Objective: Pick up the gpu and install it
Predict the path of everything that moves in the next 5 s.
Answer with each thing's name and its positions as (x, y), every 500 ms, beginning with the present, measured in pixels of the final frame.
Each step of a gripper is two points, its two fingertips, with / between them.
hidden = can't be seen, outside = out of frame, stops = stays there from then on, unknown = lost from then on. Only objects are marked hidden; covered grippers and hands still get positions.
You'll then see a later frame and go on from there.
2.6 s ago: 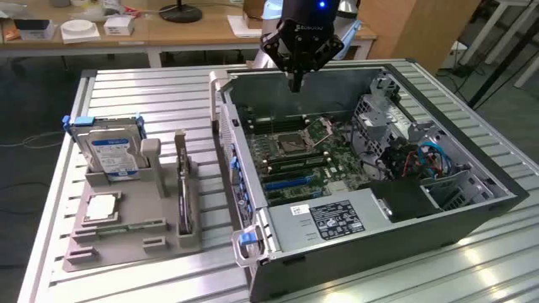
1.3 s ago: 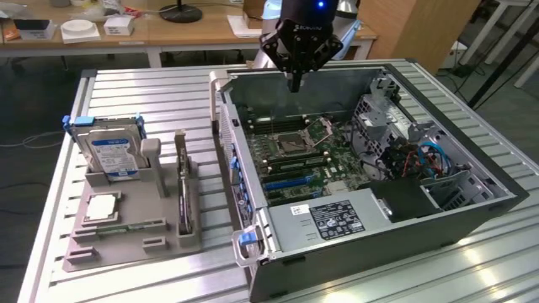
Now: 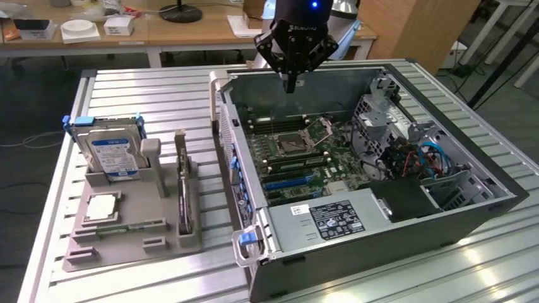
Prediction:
gripper: (287, 91)/(287, 91) (287, 91)/(287, 91) (287, 91)/(286, 91) (285, 91)/(284, 91) (283, 91)/(282, 91) (280, 91)/(280, 91) (278, 91)/(278, 91) (275, 92)/(275, 92) (273, 92)/(273, 92) stops

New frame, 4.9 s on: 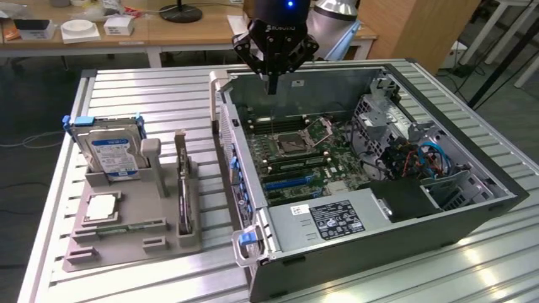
gripper: (270, 92)/(269, 92) (268, 92)/(268, 92) (267, 92)/(266, 92) (265, 92)/(265, 92) (264, 92)/(264, 92) (262, 93)/(262, 93) (261, 93)/(260, 93) (259, 93)/(258, 93) (257, 93)/(256, 93) stops

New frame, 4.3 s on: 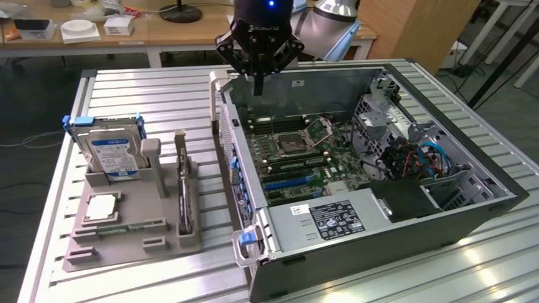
gripper: (256, 93)/(255, 93) (254, 93)/(253, 93) (252, 93)/(251, 93) (250, 94)/(249, 94) (247, 94)/(247, 94) (245, 94)/(245, 94) (243, 94)/(242, 94) (240, 94)/(240, 94) (237, 95)/(237, 95) (234, 95)/(234, 95) (231, 95)/(231, 95)

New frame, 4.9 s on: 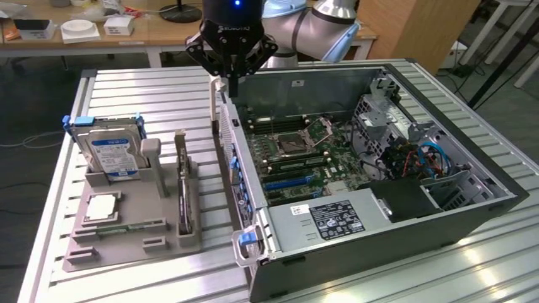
gripper: (232, 95)/(232, 95) (229, 95)/(229, 95) (226, 96)/(226, 96) (223, 96)/(222, 96) (220, 96)/(219, 96) (217, 96)/(216, 96) (214, 97)/(213, 97) (210, 97)/(210, 97) (206, 97)/(206, 97) (203, 97)/(202, 98) (199, 98)/(198, 98)

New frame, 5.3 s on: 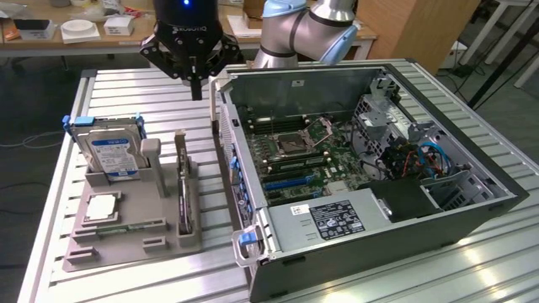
gripper: (196, 98)/(196, 98) (192, 98)/(192, 98) (190, 99)/(189, 99) (189, 101)/(189, 101) (189, 105)/(188, 105) (187, 107)/(186, 107) (183, 109)/(183, 109) (179, 112)/(179, 112) (176, 115)/(175, 115) (173, 118)/(173, 118) (172, 121)/(172, 121)

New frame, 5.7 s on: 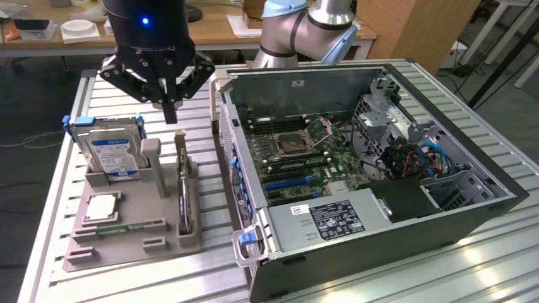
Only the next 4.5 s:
gripper: (172, 121)/(172, 121) (172, 121)/(172, 121) (172, 121)/(172, 121) (172, 121)/(172, 121) (172, 121)/(172, 121) (177, 121)/(167, 122) (183, 120)/(160, 122) stops

